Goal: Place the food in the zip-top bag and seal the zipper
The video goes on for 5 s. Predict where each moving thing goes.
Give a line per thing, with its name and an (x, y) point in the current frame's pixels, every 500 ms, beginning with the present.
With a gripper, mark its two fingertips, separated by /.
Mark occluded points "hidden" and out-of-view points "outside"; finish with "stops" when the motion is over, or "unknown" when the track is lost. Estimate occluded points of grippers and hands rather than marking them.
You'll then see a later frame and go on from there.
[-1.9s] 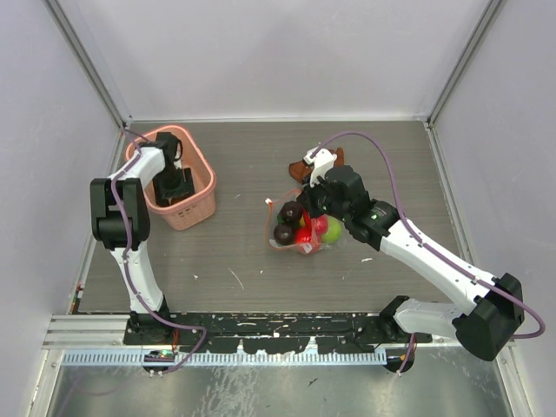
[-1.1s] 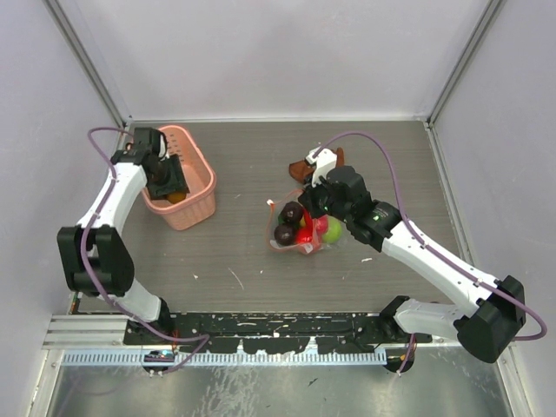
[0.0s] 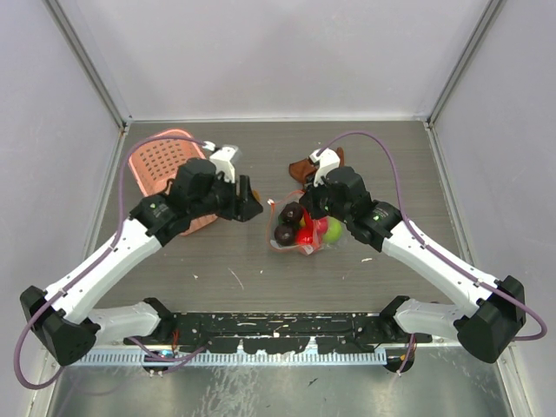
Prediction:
orange-brown fruit: (251, 198) (271, 214) (290, 230) (302, 240) (303, 240) (302, 241) (298, 244) (295, 247) hidden hidden hidden
clear zip-top bag with fruit: (304, 225) (305, 226) (305, 227) (306, 228) (305, 228) (303, 229) (296, 231) (291, 232) (286, 232) (283, 233) (284, 237)
robot's left gripper: (244, 203)/(260, 207) (282, 213)/(297, 220) (293, 220)/(314, 231) (277, 214)/(300, 224) (266, 230)/(280, 233) (268, 231)/(269, 231) (263, 229)/(264, 229) (261, 229)/(261, 228) (261, 225)/(262, 224) (261, 224)/(262, 224) (253, 220)/(258, 219)
robot's right gripper: (301, 200)/(302, 200) (302, 200)/(303, 200) (301, 201)/(302, 201) (302, 202)/(302, 202) (301, 202)/(302, 202) (301, 202)/(302, 202) (297, 199)/(300, 198) (294, 216)/(312, 202) (293, 241)/(309, 219) (291, 254)/(302, 234) (300, 240)/(301, 239)

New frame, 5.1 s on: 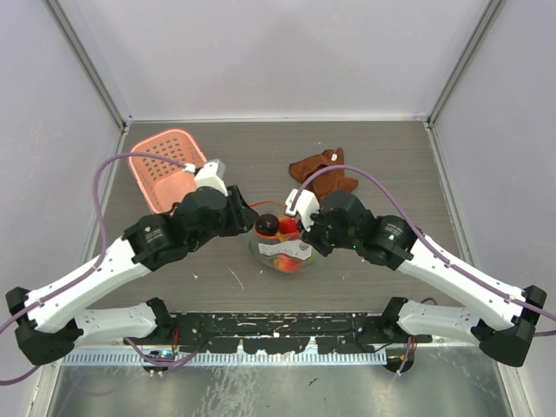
clear zip-top bag with fruit: (284, 239) (291, 241) (294, 241) (295, 241) (295, 241) (291, 242) (285, 243) (288, 246) (292, 249) stops
robot's left gripper: (244, 215)/(256, 213) (228, 219)/(251, 223) (239, 227)/(256, 232) (252, 221)/(265, 236) (263, 230)/(265, 234) (256, 231)/(257, 232) (254, 236)/(254, 236) (254, 237)/(254, 237) (253, 238)/(254, 238) (253, 235)/(256, 240) (259, 243)/(260, 244)
robot's right gripper: (303, 239)/(304, 238) (312, 234)/(313, 234) (321, 237)/(321, 236) (322, 237)/(323, 237) (327, 235)/(327, 235) (334, 228)/(335, 227) (308, 236)/(317, 221) (264, 245)/(273, 214) (250, 246)/(256, 222) (258, 236)/(258, 236) (258, 245)/(258, 244)

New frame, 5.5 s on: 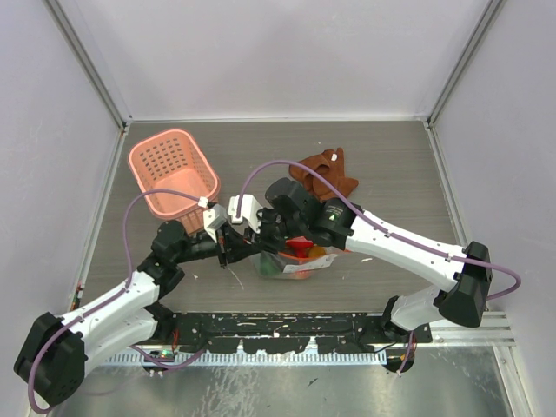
orange-brown fruit: (316, 252) (316, 253) (314, 258) (317, 255) (320, 254) (318, 258) (316, 261) (314, 263) (319, 257) (324, 252) (325, 251)
robot's left gripper: (261, 247)/(261, 248) (261, 247)/(261, 247) (260, 245)/(260, 245) (260, 241)/(262, 247) (270, 248)/(270, 250) (268, 249)/(268, 250) (268, 246)/(268, 247) (266, 244)/(266, 244) (265, 240)/(266, 245) (272, 241)/(273, 257) (279, 251)/(279, 251)
robot's right gripper: (252, 248)/(253, 240) (249, 246)/(250, 239) (254, 240)/(255, 238) (260, 243)/(261, 241) (262, 249)/(262, 246) (265, 244)/(265, 242) (267, 245)/(267, 243) (274, 248)/(274, 246) (281, 254)/(281, 251) stops

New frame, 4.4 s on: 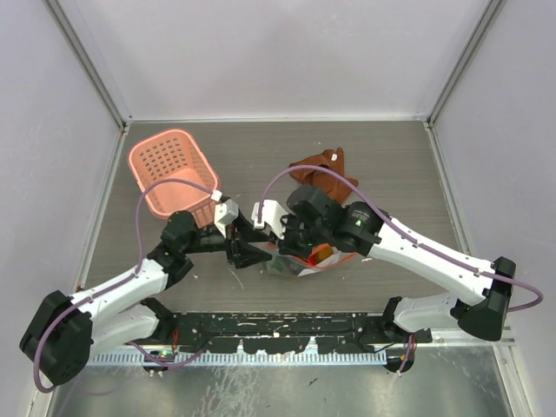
orange-brown fruit: (323, 253) (325, 251) hidden hidden hidden (328, 240) hidden hidden hidden hidden hidden
clear zip-top bag with fruit: (305, 255) (305, 255) (304, 251) (303, 244) (303, 243) (299, 241) (291, 237) (278, 231) (273, 216) (277, 207) (279, 215)
robot's left gripper: (270, 239)/(272, 255) (279, 250)/(279, 251) (277, 244)/(277, 245) (272, 239)/(272, 241) (279, 232)/(281, 244) (281, 232)/(281, 232) (260, 212)/(260, 212) (234, 201)/(234, 202) (229, 195)/(230, 196) (237, 180)/(238, 181) (228, 211)/(240, 213)
robot's right gripper: (281, 251)/(281, 248) (282, 252)/(283, 249) (291, 247)/(291, 244) (300, 243)/(301, 241) (294, 242)/(295, 239) (295, 237)/(296, 235) (304, 227)/(305, 225) (315, 224)/(316, 222) (317, 211)/(319, 210) (321, 201)/(322, 199) (319, 236)/(329, 229)

